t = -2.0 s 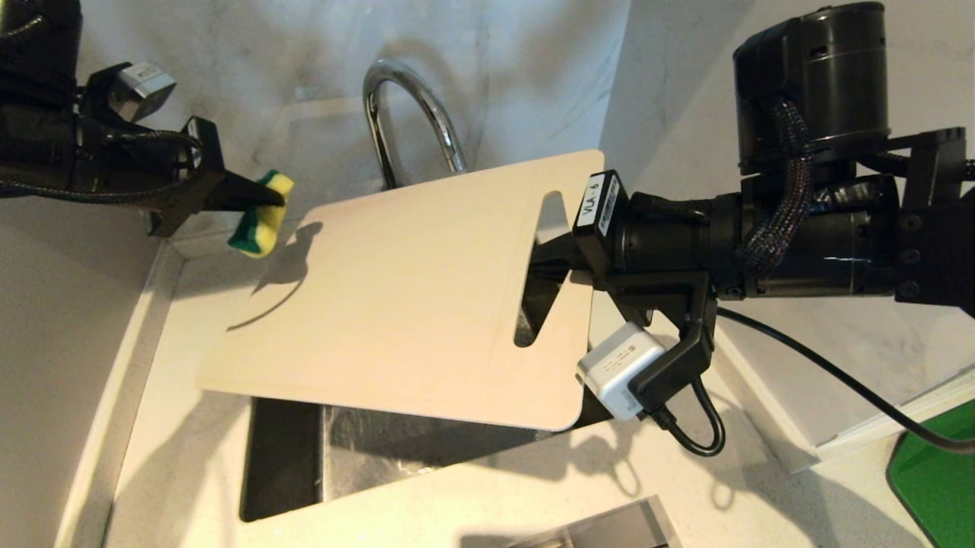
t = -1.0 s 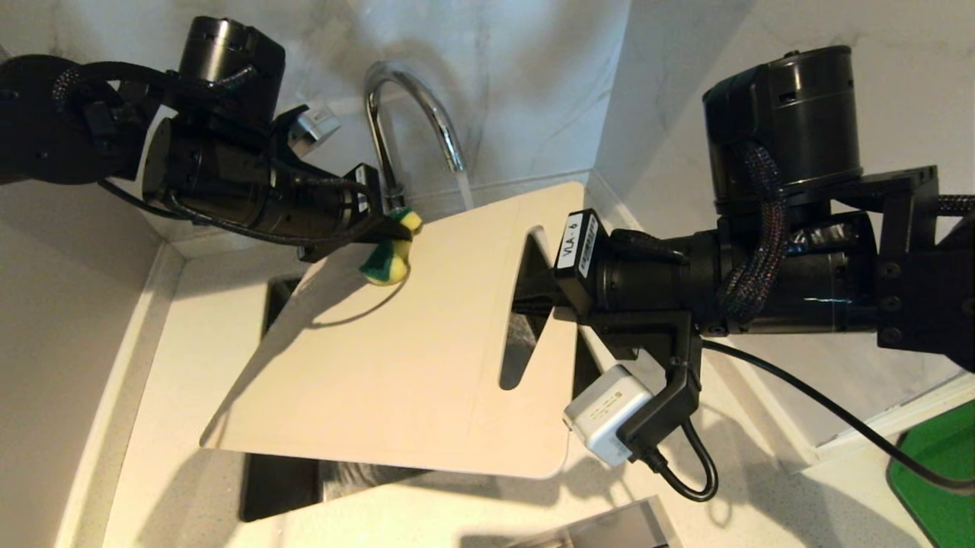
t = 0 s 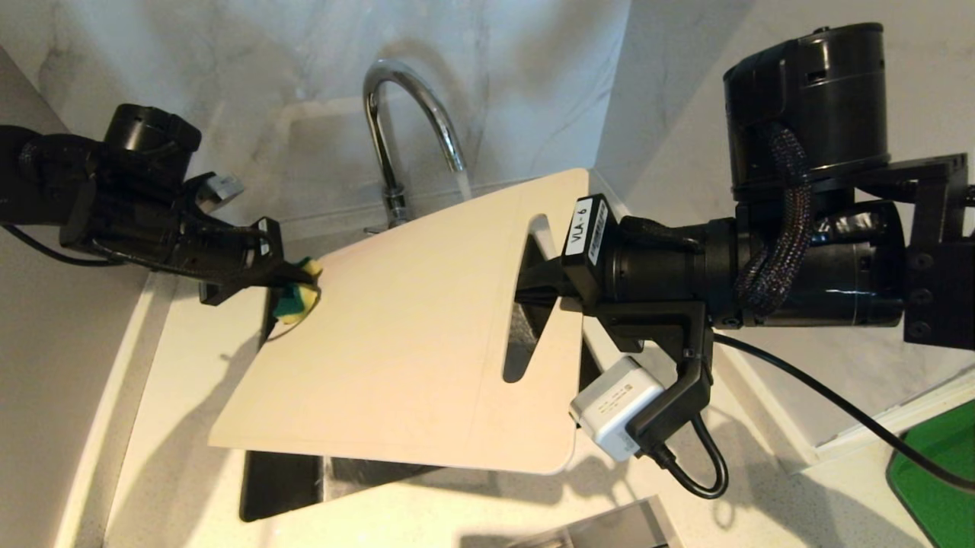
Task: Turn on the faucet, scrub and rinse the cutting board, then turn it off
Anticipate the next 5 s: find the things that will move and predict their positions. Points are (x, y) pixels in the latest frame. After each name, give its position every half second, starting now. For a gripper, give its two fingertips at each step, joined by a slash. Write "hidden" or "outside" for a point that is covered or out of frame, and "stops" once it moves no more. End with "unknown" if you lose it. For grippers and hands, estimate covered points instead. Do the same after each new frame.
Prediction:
beige cutting board: (424, 332) (403, 317) (401, 319) (414, 341) (430, 347) (467, 347) (540, 374) (595, 385) (649, 395) (688, 409) (695, 432)
green and yellow sponge: (297, 292) (257, 299) (217, 284) (172, 284) (157, 337) (165, 367) (165, 368) (170, 368) (175, 368) stops
robot's left gripper: (303, 287)/(304, 286) (262, 301)/(264, 300) (221, 277)/(222, 276) (168, 271)/(170, 270) (160, 342)/(162, 341) (169, 363)/(171, 363) (170, 364)/(172, 363) (175, 357)/(176, 357) (178, 361)/(179, 360) (182, 365)/(184, 364) (181, 370)/(183, 369)
robot's right gripper: (510, 290)/(506, 284) (509, 275)/(504, 269) (518, 280)/(514, 274) (533, 299)/(529, 293) (549, 304)/(545, 298) (587, 294)/(583, 287) (645, 325)/(641, 318) (687, 388)/(684, 380) (741, 419)/(740, 411) (791, 424)/(790, 415) (792, 489)/(790, 480)

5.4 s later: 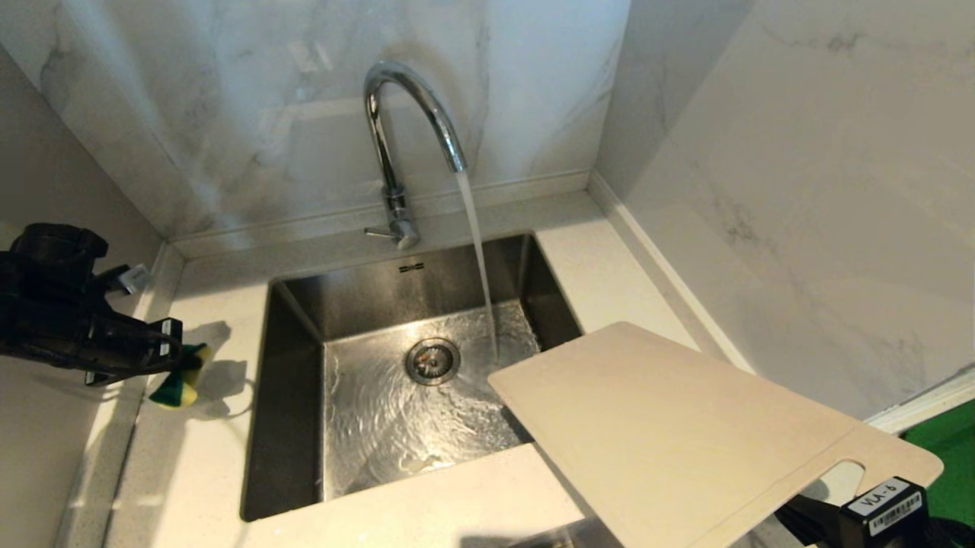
beige cutting board: (701, 451) (707, 462) (693, 470) (672, 472) (654, 469) (638, 463) (633, 460) (631, 459) (629, 457) (628, 448) (626, 444)
green and yellow sponge: (181, 376) (188, 376) (192, 371) (206, 367) (218, 369) (230, 369) (241, 366) (246, 364) (247, 363) (238, 360) (229, 353)
robot's left gripper: (185, 371)/(187, 371) (191, 372)/(192, 371) (195, 367)/(196, 366) (208, 361)/(209, 361) (221, 364)/(223, 364) (231, 365)/(233, 365) (245, 361)/(247, 360) (247, 362)/(249, 362) (247, 361)/(248, 361) (242, 356)/(243, 355) (232, 350)/(233, 349)
robot's right gripper: (789, 511)/(787, 502) (800, 546)/(797, 536) outside outside outside outside outside outside outside outside outside

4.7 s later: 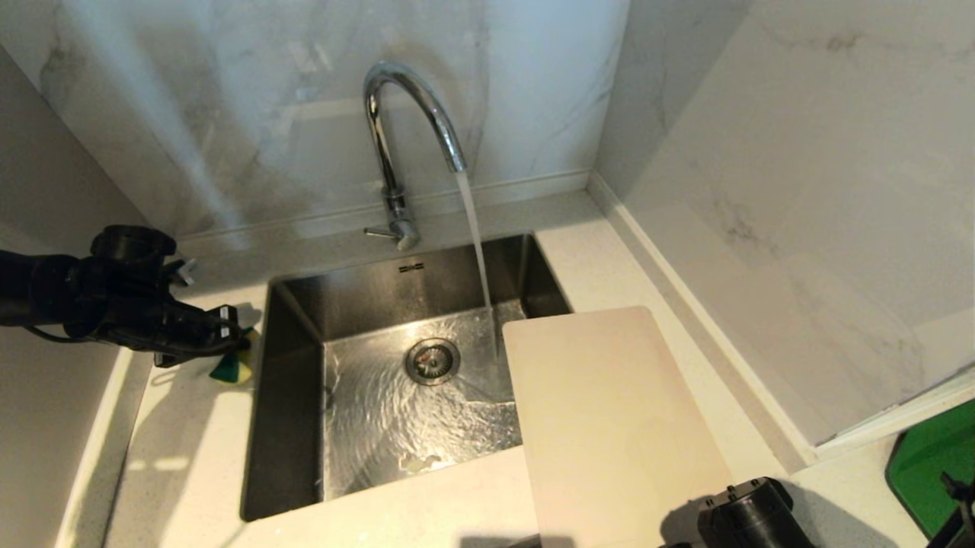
green and yellow sponge: (235, 356) (225, 350) (216, 344) (210, 337) (208, 331) (206, 325) (211, 324) (209, 325) (217, 327) (223, 330) (229, 333)
robot's left gripper: (237, 351)/(239, 350) (226, 346)/(228, 346) (217, 334)/(218, 333) (209, 334)/(210, 333) (209, 323)/(211, 322) (209, 319)/(211, 319) (214, 319)/(216, 318) (211, 320)/(213, 319) (222, 320)/(224, 319) (228, 323)/(230, 323) (233, 327)/(235, 326)
robot's right gripper: outside outside/(644, 538) outside/(645, 516) (639, 520)/(645, 482) (687, 347)/(688, 346) (776, 120)/(778, 119) (935, 83)/(937, 82) outside stops

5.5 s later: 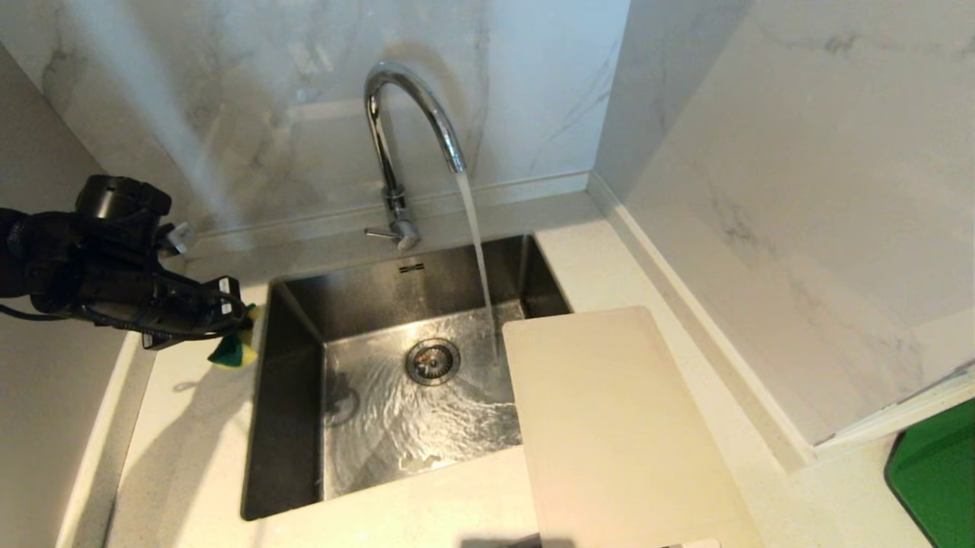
green and yellow sponge: (235, 336) (235, 337) (236, 338) (225, 353) stops
robot's left gripper: (238, 330)/(240, 329) (238, 331)/(240, 330) (239, 332)/(241, 332) (225, 350)/(227, 349) (232, 348)/(234, 347) (216, 353)/(218, 352) (191, 359)/(234, 344) (183, 322)/(236, 304) (273, 270)/(274, 270) (309, 259)/(310, 258) (360, 240)/(361, 240)

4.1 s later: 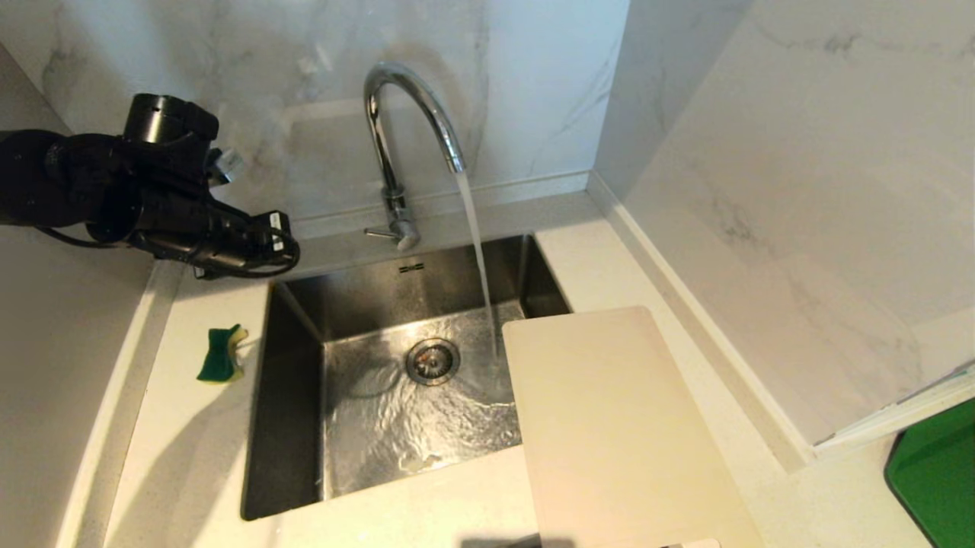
robot's left gripper: (286, 263)/(288, 263) (326, 247)/(327, 247) (365, 235)/(366, 234) (391, 219)/(392, 219) (396, 228)/(397, 227) (390, 223)/(391, 223) (379, 216)/(380, 216) (370, 213)/(371, 212) (362, 212)/(363, 211) (359, 205)/(361, 205) (362, 174)/(363, 173)

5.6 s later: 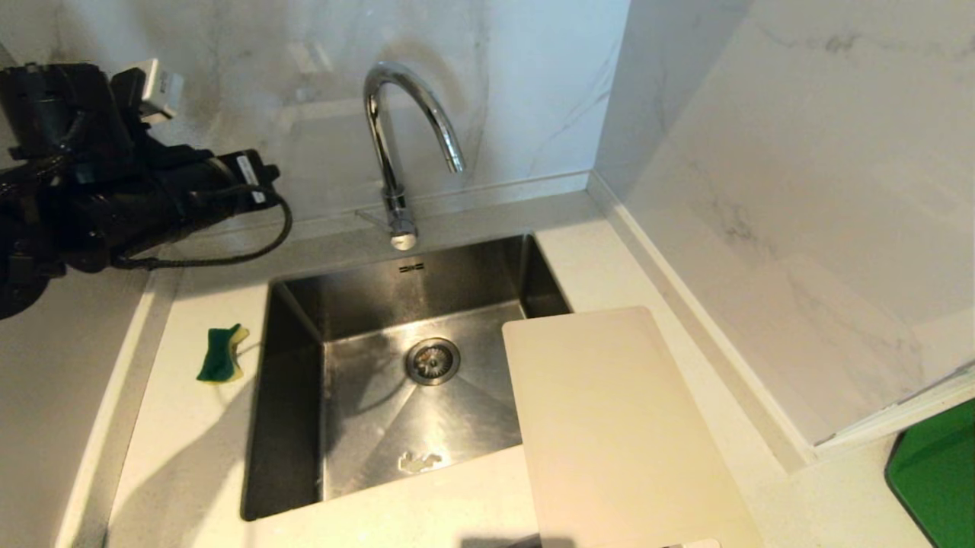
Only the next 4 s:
robot's left gripper: (270, 174)/(271, 173) (146, 235)/(148, 235) (63, 301)/(65, 301) outside outside outside stops

